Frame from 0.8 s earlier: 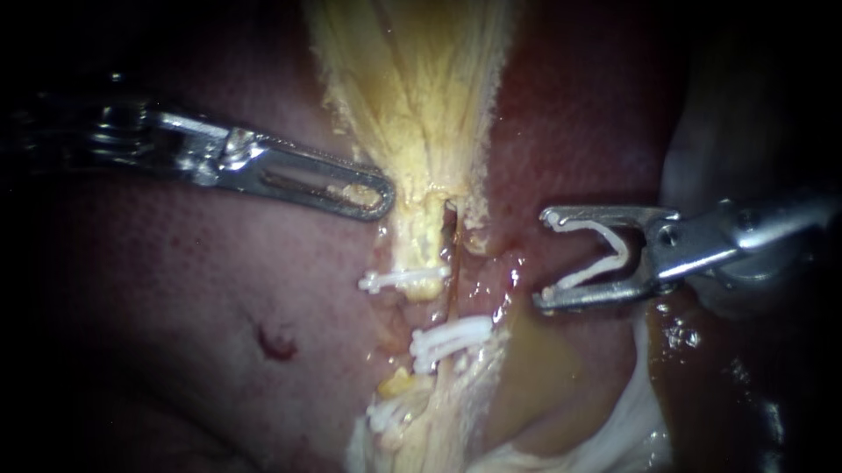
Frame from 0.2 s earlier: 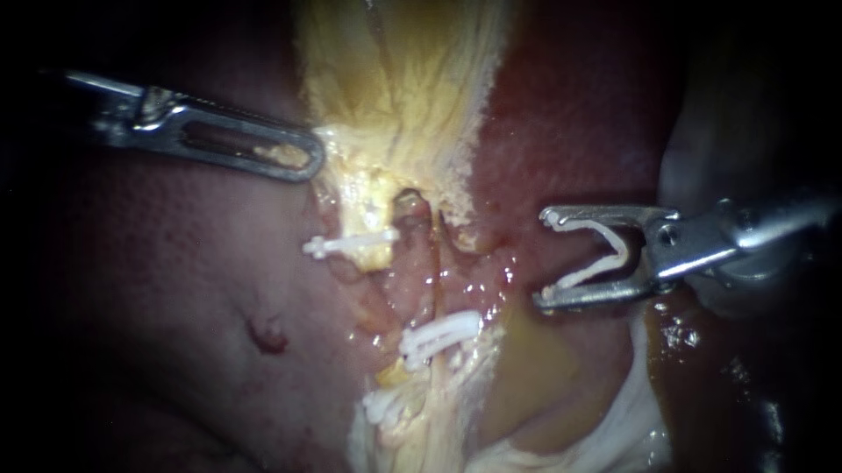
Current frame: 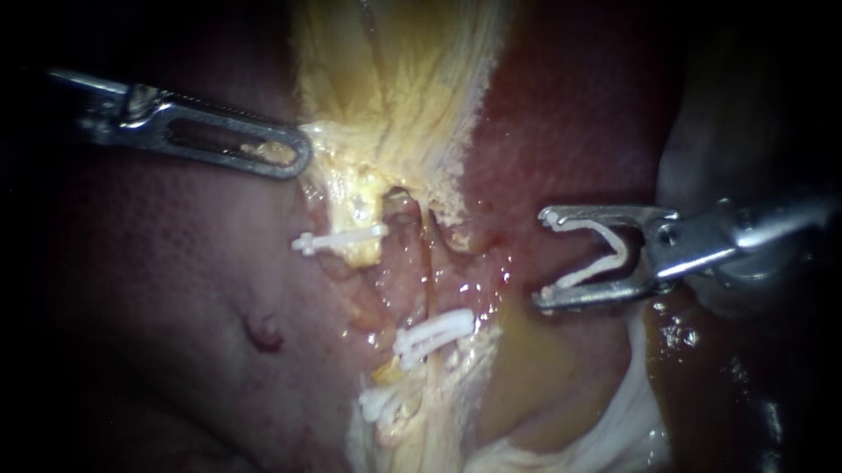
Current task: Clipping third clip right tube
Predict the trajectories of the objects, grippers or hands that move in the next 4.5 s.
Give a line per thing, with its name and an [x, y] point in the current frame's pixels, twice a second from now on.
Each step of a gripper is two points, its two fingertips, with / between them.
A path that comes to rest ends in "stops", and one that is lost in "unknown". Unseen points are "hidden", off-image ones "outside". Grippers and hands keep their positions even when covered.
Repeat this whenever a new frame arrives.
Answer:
white surgical clip: [588, 255] [526, 255] [482, 252] [437, 244] [437, 255] [437, 264] [441, 264] [447, 254] [446, 242] [457, 236]
right gripper: [539, 215]/[533, 304] [479, 219]/[474, 301] [439, 221]/[438, 293] [391, 222]/[391, 280] [387, 230]/[392, 294] [384, 237]/[393, 304] [385, 239]/[400, 301] [391, 238]/[408, 284] [391, 240]/[396, 261] [400, 236]/[404, 252]

